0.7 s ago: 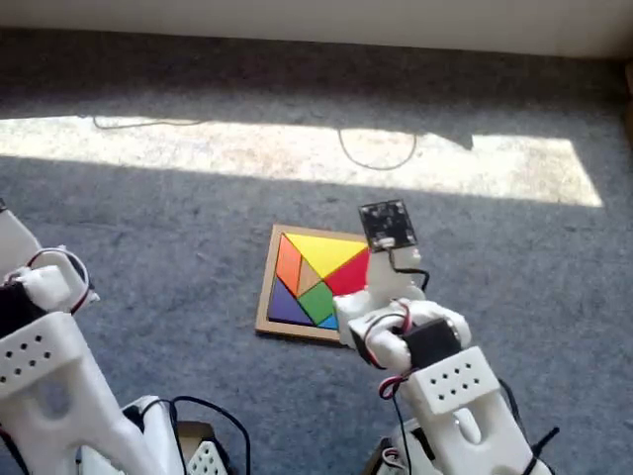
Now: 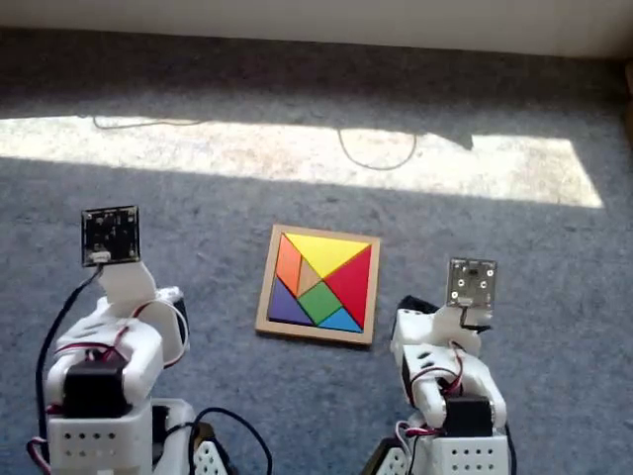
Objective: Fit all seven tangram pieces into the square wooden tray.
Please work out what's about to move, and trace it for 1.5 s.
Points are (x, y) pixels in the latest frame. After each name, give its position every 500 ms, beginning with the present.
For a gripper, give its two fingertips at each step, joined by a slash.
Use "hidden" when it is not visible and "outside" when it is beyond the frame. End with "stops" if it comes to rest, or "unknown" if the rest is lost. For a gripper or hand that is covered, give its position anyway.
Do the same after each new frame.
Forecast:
left gripper: (163, 338)/(150, 338) (178, 350)/(165, 351) (178, 356)/(165, 357) (178, 362)/(165, 362)
right gripper: (436, 350)/(424, 347) (436, 350)/(424, 347) (437, 357)/(426, 355) (439, 363)/(427, 362)

